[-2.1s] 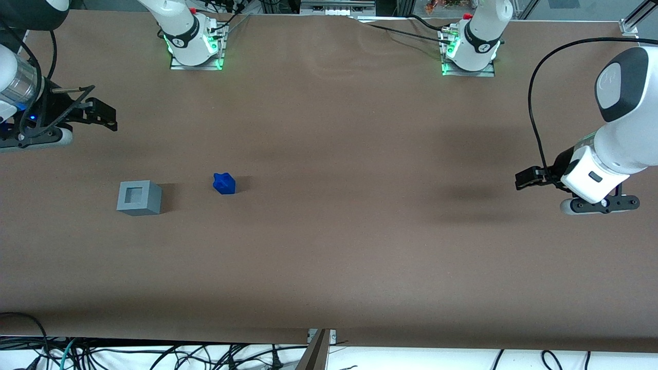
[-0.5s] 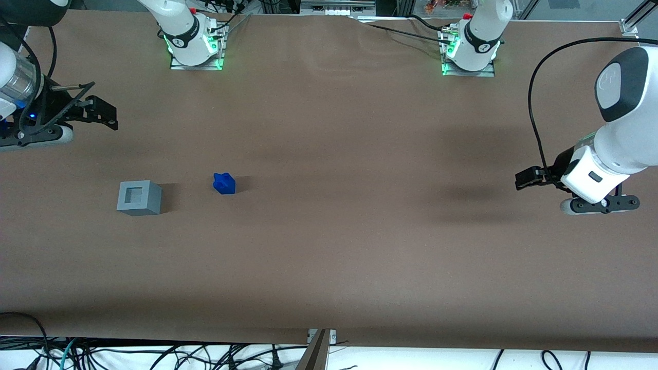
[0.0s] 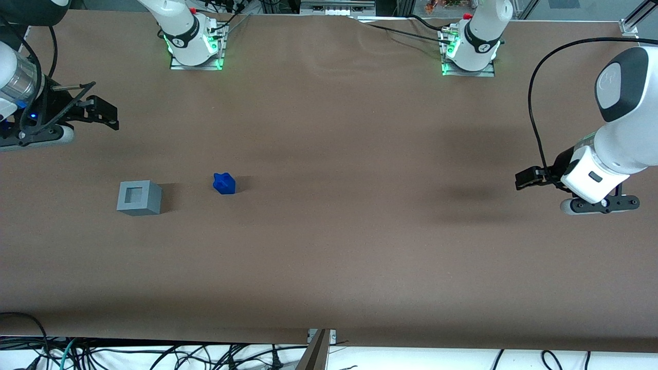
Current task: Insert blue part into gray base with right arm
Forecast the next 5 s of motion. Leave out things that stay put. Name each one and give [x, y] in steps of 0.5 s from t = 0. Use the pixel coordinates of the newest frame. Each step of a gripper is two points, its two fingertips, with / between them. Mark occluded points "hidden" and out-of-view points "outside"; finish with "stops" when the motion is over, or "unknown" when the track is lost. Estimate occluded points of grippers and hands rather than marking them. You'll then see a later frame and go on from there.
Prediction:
gripper: [75, 132]/[116, 126] [81, 133]/[121, 127] [82, 132]/[121, 127] [82, 132]/[121, 127] [108, 135]/[146, 133] [158, 148]/[192, 147] [188, 165]/[217, 164] [209, 178]/[235, 178] [208, 182]/[234, 181] [210, 183]/[233, 182] [215, 184]/[229, 183]

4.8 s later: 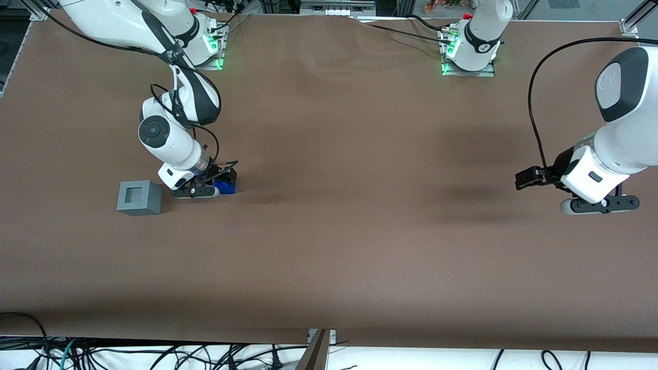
blue part: [224, 184] [216, 186] [162, 188] [132, 186] [120, 186] [123, 189] [125, 191] stops
gripper: [212, 183]/[232, 183] [211, 185]/[225, 185] [153, 188]/[169, 185] [115, 187]/[131, 183] [110, 186]/[126, 182] [113, 191]/[128, 188] [114, 191]/[130, 189] [115, 192]/[131, 190] [117, 192]/[132, 191] stops

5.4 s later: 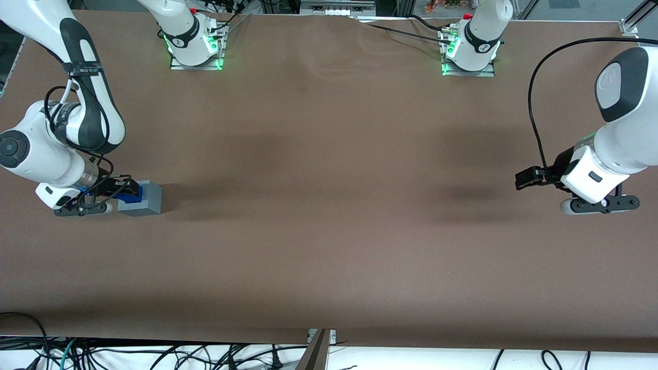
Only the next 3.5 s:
gripper: [118, 196]/[137, 194] [103, 192]/[133, 189] [94, 170]/[127, 166] [100, 138]/[136, 133] [103, 117]/[141, 110] [105, 118]/[142, 112] [97, 124]/[134, 119] [97, 123]/[134, 117]

